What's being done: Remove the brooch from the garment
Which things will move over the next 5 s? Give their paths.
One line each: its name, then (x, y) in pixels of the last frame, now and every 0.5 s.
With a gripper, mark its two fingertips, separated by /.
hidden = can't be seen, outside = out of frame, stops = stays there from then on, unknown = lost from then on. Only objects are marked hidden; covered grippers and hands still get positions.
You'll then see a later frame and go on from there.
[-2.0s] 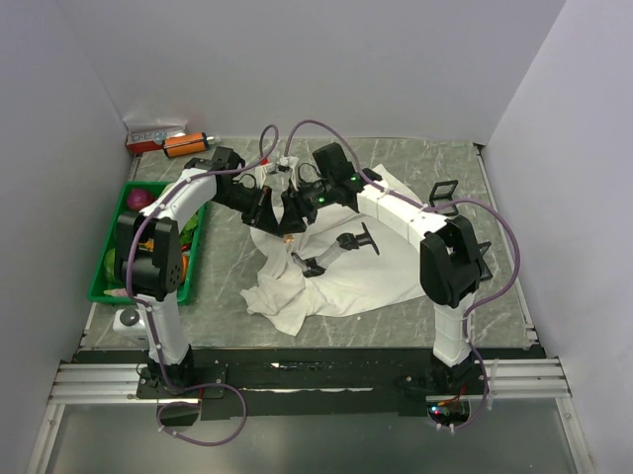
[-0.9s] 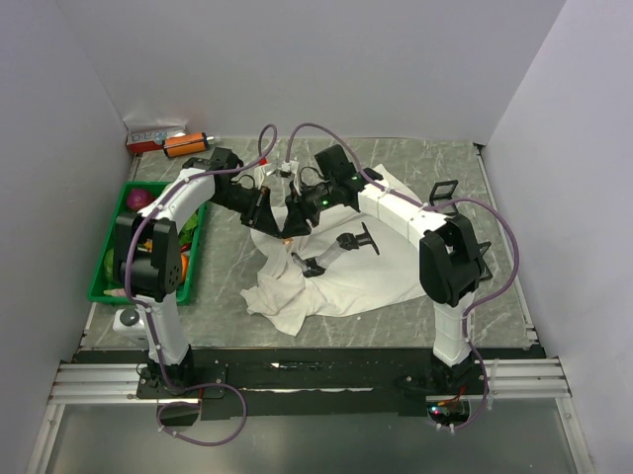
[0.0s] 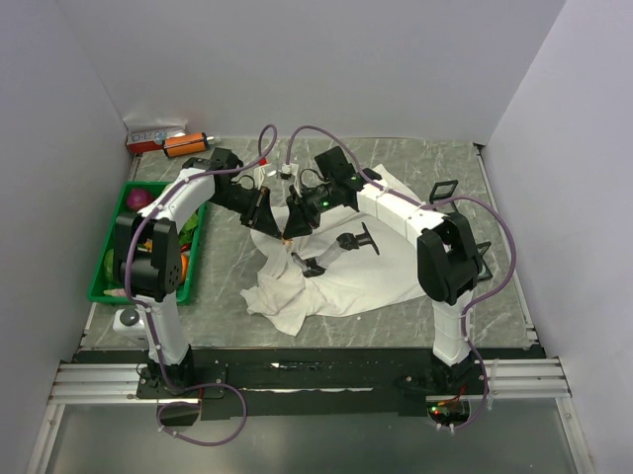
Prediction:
robot's right gripper: (283, 237)/(285, 231) (283, 238)/(284, 233) (283, 237)/(284, 234) (281, 239)/(283, 232) (280, 238)/(283, 231) (278, 235)/(285, 227) (279, 234)/(283, 229) (279, 234)/(282, 230) (279, 235)/(282, 232) (272, 233)/(275, 233) (293, 222)/(294, 221)

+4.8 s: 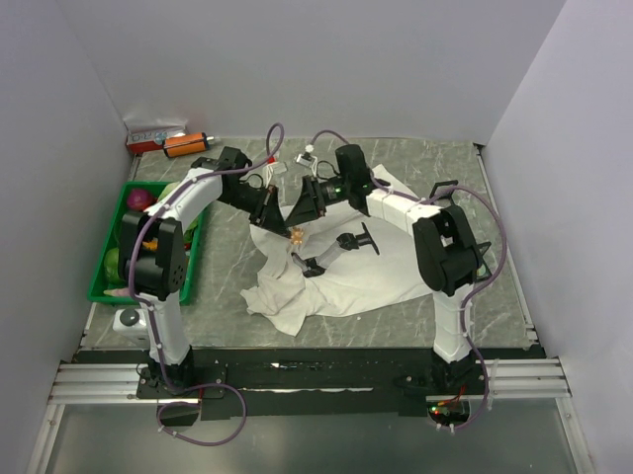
small orange-gold brooch: (297, 235) (294, 237) (294, 238) (294, 239) (294, 239) (293, 239) (292, 238) (292, 237) (304, 232) (383, 199) (445, 200)
robot's left gripper: (290, 235)/(290, 235) (287, 234)/(287, 234) (288, 234)/(288, 234) (288, 234)/(288, 234) (288, 234)/(288, 234) (287, 233)/(287, 233) (286, 233)/(286, 233) (286, 233)/(286, 233) (285, 233)/(287, 233) (278, 211)/(288, 213) (276, 205)/(289, 208)
robot's right gripper: (285, 224)/(286, 223) (295, 229)/(297, 227) (289, 234)/(291, 231) (289, 234)/(290, 232) (288, 234)/(289, 233) (287, 233)/(288, 233) (284, 232)/(285, 231) (288, 234)/(289, 231) (293, 233)/(293, 233) (390, 197)/(390, 197) (448, 199)/(448, 199)

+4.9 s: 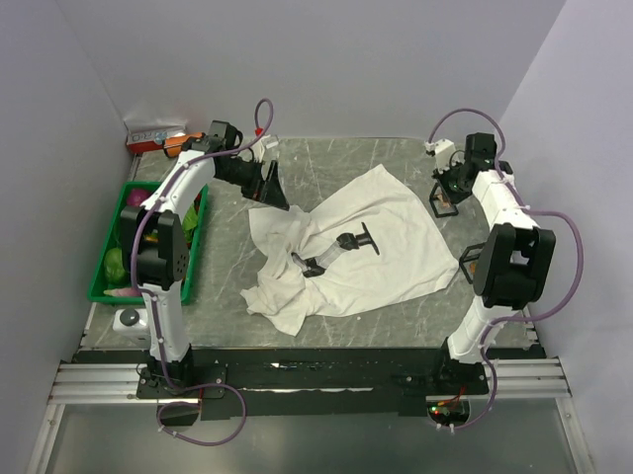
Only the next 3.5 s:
robot's left gripper: (276, 204)/(289, 208) (272, 214)/(286, 217) (272, 214)/(287, 218) (271, 217)/(287, 221) (271, 217)/(287, 221) (271, 217)/(287, 221) (273, 217)/(288, 221) (237, 148)/(260, 155)
robot's right gripper: (445, 200)/(445, 200) (454, 203)/(454, 203) (450, 199)/(450, 199) (452, 196)/(452, 196) (445, 199)/(446, 198) (439, 211)/(447, 203) (427, 202)/(445, 190) (424, 114)/(459, 109)

